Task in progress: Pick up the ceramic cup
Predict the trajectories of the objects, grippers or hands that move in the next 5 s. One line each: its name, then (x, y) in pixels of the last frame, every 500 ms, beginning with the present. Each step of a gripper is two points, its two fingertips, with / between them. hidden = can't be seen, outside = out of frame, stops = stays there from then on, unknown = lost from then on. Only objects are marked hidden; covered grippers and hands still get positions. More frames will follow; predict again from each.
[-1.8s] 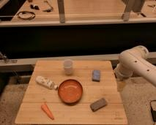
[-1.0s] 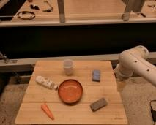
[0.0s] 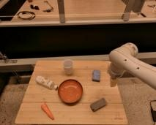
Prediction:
robot's right gripper: (113, 86)/(108, 72) (108, 85)/(103, 71) (103, 83)/(98, 69) (97, 80)/(92, 67) (92, 77)/(87, 64) (90, 76)/(84, 62) (87, 75)/(80, 60) (85, 74)/(77, 60) (82, 73)/(74, 60) (80, 73)/(72, 60) (79, 73)/(71, 60)

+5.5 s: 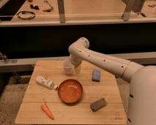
translucent white cup: (68, 67) (68, 67) (68, 67) (68, 67) (68, 67) (68, 67) (69, 67) (70, 67) (72, 68) (71, 67) (71, 66)
robot's right gripper: (78, 73)/(69, 61) (77, 74)/(69, 62) (77, 74)/(69, 62) (77, 75)/(69, 63) (77, 75)/(69, 64) (77, 75)/(70, 65) (77, 74)/(71, 66) (76, 72)/(73, 68) (75, 68)/(74, 67) (75, 66)/(74, 66) (75, 66)/(75, 65)

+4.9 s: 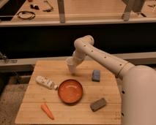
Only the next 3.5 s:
translucent white cup: (71, 66) (72, 65) (72, 64) (72, 64) (71, 63) stops
robot's right gripper: (75, 66)/(75, 65) (76, 65)/(75, 64) (76, 64)/(75, 63) (76, 63)/(75, 63) stops

